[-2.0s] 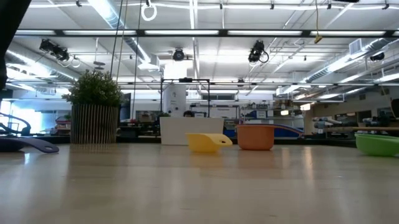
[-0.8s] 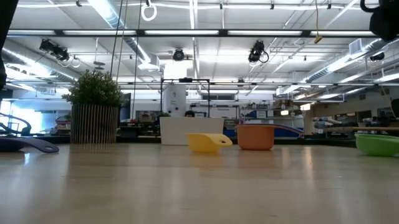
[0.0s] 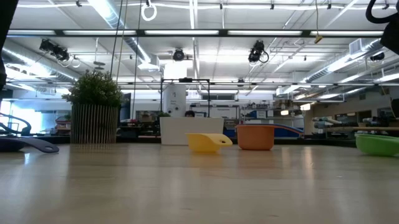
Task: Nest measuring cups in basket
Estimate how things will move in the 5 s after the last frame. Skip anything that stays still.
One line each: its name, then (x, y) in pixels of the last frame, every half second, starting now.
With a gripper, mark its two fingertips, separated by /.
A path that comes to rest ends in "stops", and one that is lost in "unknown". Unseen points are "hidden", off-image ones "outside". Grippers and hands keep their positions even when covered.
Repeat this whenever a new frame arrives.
red measuring cup: hidden hidden hidden hidden hidden (334, 64) (294, 78) (272, 86) (275, 89) (278, 90) (279, 90)
robot's left gripper: outside outside outside outside outside outside outside (197, 10)/(199, 2) (225, 36)/(228, 30) (221, 82)/(225, 78) (221, 112)/(226, 109)
robot's right gripper: outside outside outside outside outside (321, 78)/(320, 78) (286, 87)/(286, 87) (266, 91)/(266, 91) (268, 93)/(267, 93) (271, 93)/(270, 93) (271, 93)/(271, 93)

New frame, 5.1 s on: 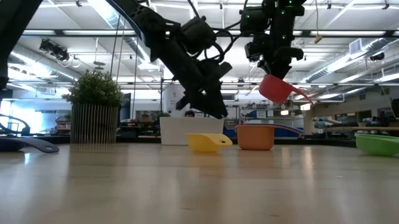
orange measuring cup: (259, 136) (259, 136) (264, 136) stops
red measuring cup: (279, 90) (281, 90) (281, 89) (282, 87) (283, 95) (275, 104) (269, 107) (272, 108) (273, 111) (270, 119) (268, 125)
robot's left gripper: (222, 118)/(227, 115) (227, 135)/(233, 133) (237, 136)/(243, 134) (239, 118)/(245, 115) (224, 99)/(228, 96) (214, 102)/(219, 98) (207, 90)/(212, 84) (167, 72)/(170, 64) (161, 66)/(165, 58) stops
robot's right gripper: (271, 93)/(271, 93) (272, 93)/(272, 93) (272, 93)/(272, 93) (272, 92)/(272, 92) (270, 96)/(270, 96) (261, 110)/(261, 110) (260, 113)/(260, 113) (262, 113)/(262, 113) (261, 116)/(261, 116) (262, 116)/(260, 116) (259, 116)/(258, 116)

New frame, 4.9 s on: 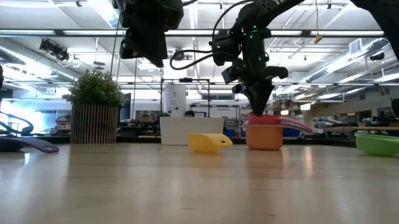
robot's left gripper: (161, 67)/(165, 59) (162, 67)/(165, 59) (152, 45)/(154, 37) (113, 17)/(111, 5) outside outside outside outside outside outside outside
robot's right gripper: (259, 116)/(257, 116) (259, 112)/(257, 113) (259, 93)/(256, 94) (226, 34)/(224, 36) outside outside outside outside stops

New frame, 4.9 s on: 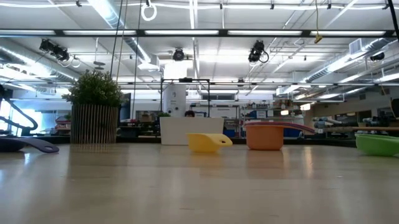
orange measuring cup: (267, 136) (267, 136) (267, 136) (267, 136) (267, 136) (267, 136) (267, 136) (267, 136) (265, 136) (254, 136) (250, 136)
red measuring cup: (268, 132) (268, 132) (268, 132) (268, 132) (268, 132) (268, 132) (268, 132) (268, 132) (266, 132) (255, 131) (250, 131)
teal measuring cup: hidden hidden (11, 21) (86, 9) (156, 25) (205, 36) (244, 49) (259, 81) (260, 108) (252, 115) (250, 123)
robot's left gripper: outside outside outside (100, 26)/(99, 26) (161, 42)/(160, 42) (223, 48)/(223, 48) (249, 57)/(249, 57) (267, 86)/(267, 86) (268, 116)/(268, 116) (252, 126)/(252, 127) (256, 115)/(254, 118)
robot's right gripper: outside outside outside outside outside (273, 3)/(273, 3) (295, 16)/(296, 16) (298, 30)/(298, 30) (300, 31)/(300, 31) (302, 29)/(302, 29) (302, 28)/(302, 28)

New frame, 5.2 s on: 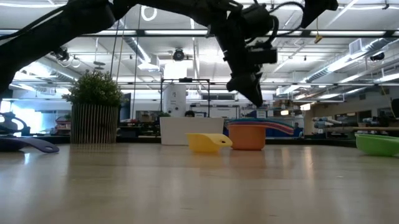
robot's left gripper: (261, 103)/(260, 106) (239, 63)/(240, 62) (216, 49)/(216, 46) (209, 47)/(210, 43) (206, 51)/(207, 47) (206, 51)/(207, 47) (189, 47)/(190, 43) (172, 11)/(173, 5) (164, 4)/outside (160, 44)/(162, 41) (159, 58)/(160, 57)
robot's right gripper: (302, 28)/(302, 28) (302, 39)/(302, 39) (291, 79)/(291, 79) (291, 112)/(292, 113) (278, 129)/(278, 129) (262, 131)/(263, 131) (271, 89)/(271, 90) (287, 65)/(287, 66) (279, 45)/(279, 45) (271, 19)/(271, 19) (270, 13)/(270, 13)

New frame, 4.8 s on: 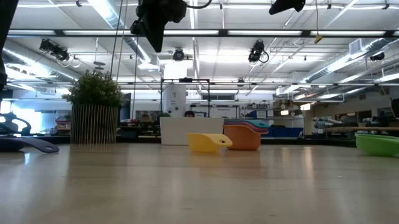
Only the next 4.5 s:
yellow measuring cup: (207, 142) (207, 142) (207, 142) (207, 142) (207, 142) (207, 142) (212, 140) (235, 92) (236, 92) (246, 106)
robot's left gripper: (159, 52)/(159, 52) (156, 81)/(159, 80) (186, 91)/(194, 87) (188, 112)/(197, 110) (188, 128)/(198, 126) (187, 139)/(197, 138) (198, 149)/(199, 149) (229, 99)/(230, 99) (227, 103)/(228, 103) (236, 118)/(237, 118)
robot's right gripper: (270, 13)/(270, 13) (270, 13)/(270, 13) (271, 13)/(271, 13) (280, 0)/(280, 1) outside stops

